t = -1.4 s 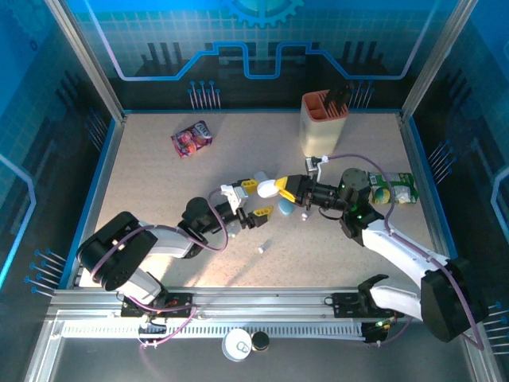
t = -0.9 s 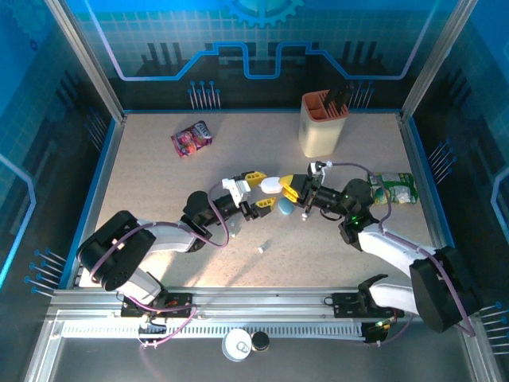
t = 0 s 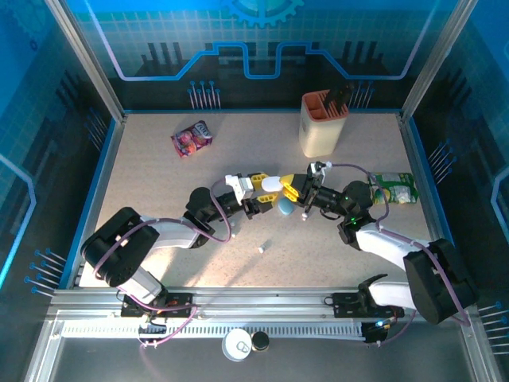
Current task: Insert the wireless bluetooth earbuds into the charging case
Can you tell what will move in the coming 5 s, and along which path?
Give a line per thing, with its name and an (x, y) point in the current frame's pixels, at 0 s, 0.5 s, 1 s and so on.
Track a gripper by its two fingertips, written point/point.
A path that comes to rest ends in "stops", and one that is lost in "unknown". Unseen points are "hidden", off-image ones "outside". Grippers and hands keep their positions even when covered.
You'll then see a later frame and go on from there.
white earbud charging case: (272, 184) (271, 189) (271, 195) (269, 201) (266, 207) (266, 212) (266, 212) (265, 211) (265, 212) (265, 214) (266, 216)
robot's left gripper: (274, 180)/(279, 194) (275, 182)/(279, 193) (276, 187)/(279, 197) (271, 202)/(273, 212) (270, 205)/(272, 216) (269, 210)/(270, 220) (268, 210)/(270, 220) (268, 211)/(270, 221) (268, 212)/(269, 223) (269, 221)/(268, 231) (269, 216)/(268, 234)
robot's right gripper: (282, 181)/(281, 184) (282, 181)/(281, 184) (286, 177)/(287, 187) (271, 208)/(284, 191) (271, 207)/(287, 188) (278, 196)/(295, 182) (277, 211)/(289, 191) (266, 219)/(278, 198) (271, 203)/(285, 186) (270, 211)/(273, 203) (271, 207)/(271, 207)

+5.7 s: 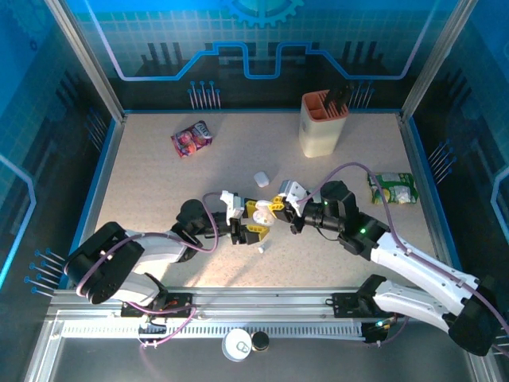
robot's right gripper: (271, 204)/(271, 204) (270, 205)/(270, 204) (270, 205)/(270, 205) (271, 205)/(271, 205) (266, 211)/(275, 191) (303, 185)/(316, 179) (303, 205)/(314, 208) (297, 210)/(307, 213) (298, 212)/(304, 214) (300, 214)/(303, 215) (302, 212)/(304, 213)

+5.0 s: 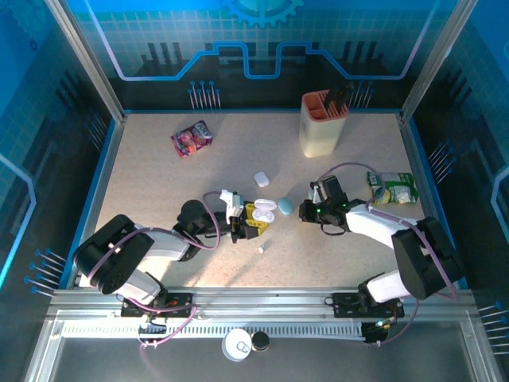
white earbud charging case: (264, 212) (264, 211) (262, 208) (259, 201) (256, 198) (253, 196) (248, 196) (242, 194) (232, 191) stops
white earbud: hidden hidden hidden hidden hidden hidden hidden (247, 197) (237, 193) stops
robot's left gripper: (267, 213)/(268, 223) (267, 213)/(268, 223) (266, 210)/(269, 219) (260, 199)/(265, 208) (258, 197)/(263, 206) (257, 196)/(263, 205) (256, 197)/(261, 206) (241, 193)/(248, 201) (234, 191)/(240, 198) stops
robot's right gripper: (302, 212)/(304, 212) (313, 209)/(316, 210) (308, 202)/(311, 202) (281, 194)/(284, 194) (254, 195)/(256, 194) (250, 196)/(253, 195) (255, 192)/(263, 189) (278, 201)/(288, 198) (263, 234)/(272, 232) (255, 243)/(263, 241) (259, 250)/(266, 248)

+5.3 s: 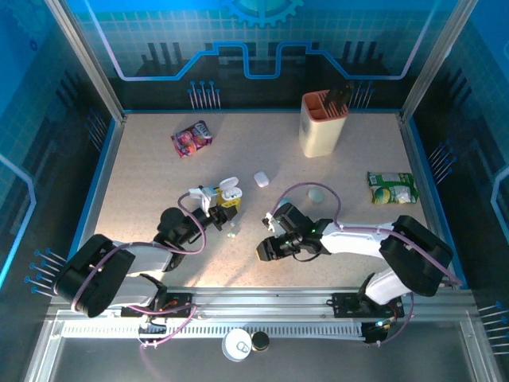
white earbud charging case: (231, 189) (231, 190) (231, 191) (231, 192) (234, 194) (237, 196) (239, 199) (241, 202) (240, 201) (241, 202) (243, 204)
white earbud: (235, 192) (235, 192) (236, 194) (236, 195) (238, 197) (240, 200) (242, 203) (243, 206) (243, 205) (244, 206) (247, 208)
white earbud: hidden (262, 252) hidden hidden hidden hidden hidden (239, 205) stops
robot's left gripper: (232, 190)/(239, 198) (232, 191)/(239, 198) (232, 191)/(239, 198) (233, 193)/(239, 200) (233, 193)/(240, 200) (239, 198)/(245, 206) (244, 205)/(249, 214) (245, 204)/(249, 213) (244, 201)/(249, 210) stops
robot's right gripper: (259, 255)/(267, 252) (250, 244)/(257, 241) (255, 249)/(261, 247) (260, 254)/(263, 253) (261, 250)/(263, 249) (263, 214)/(265, 213) (251, 201)/(253, 199) (249, 202)/(250, 201) (250, 202)/(251, 200) (247, 201)/(250, 198) (248, 198)/(258, 191)

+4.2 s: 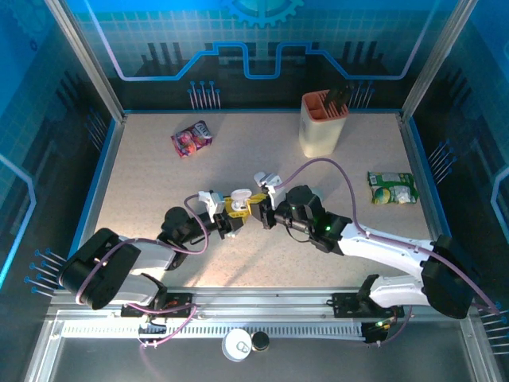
white earbud charging case: (240, 201) (242, 203) (243, 205) (244, 206) (243, 205) (241, 203) (241, 202) (242, 204) (248, 210) (256, 216) (264, 223)
robot's left gripper: (244, 201)/(249, 210) (244, 201)/(248, 210) (246, 202)/(250, 211) (248, 206)/(252, 216) (247, 202)/(251, 211) (244, 198)/(248, 208) (245, 200)/(249, 210) (245, 198)/(251, 214) (238, 204)/(249, 232) (233, 212)/(244, 240) (240, 217)/(249, 244)
robot's right gripper: (250, 202)/(252, 200) (246, 202)/(252, 198) (251, 194)/(260, 187) (242, 192)/(249, 187) (250, 201)/(257, 195) (248, 203)/(255, 203) (243, 205)/(247, 206) (243, 204)/(245, 205) (257, 214)/(261, 214) (257, 223)/(264, 222) (280, 201)/(298, 197)

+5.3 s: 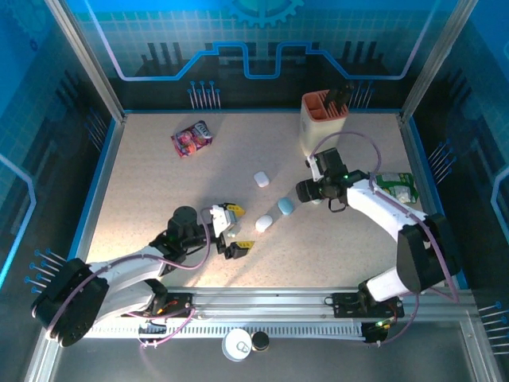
green earbud charging case: (316, 195) (316, 195) (311, 194) (302, 192) (290, 197) (272, 216) (257, 230) stops
robot's left gripper: (245, 214)/(254, 242) (248, 215)/(256, 243) (250, 214)/(258, 242) (248, 212)/(257, 239) (246, 209)/(257, 235) (250, 221)/(255, 248) (254, 226)/(256, 244) (256, 228)/(257, 243) stops
robot's right gripper: (303, 191)/(323, 186) (308, 199)/(325, 191) (310, 202)/(322, 196) (310, 199)/(319, 195) (281, 204)/(287, 197) (268, 233)/(269, 224) (263, 239)/(263, 230) (262, 240)/(262, 231) (260, 241)/(260, 232) (261, 242)/(260, 233) (262, 240)/(264, 223)

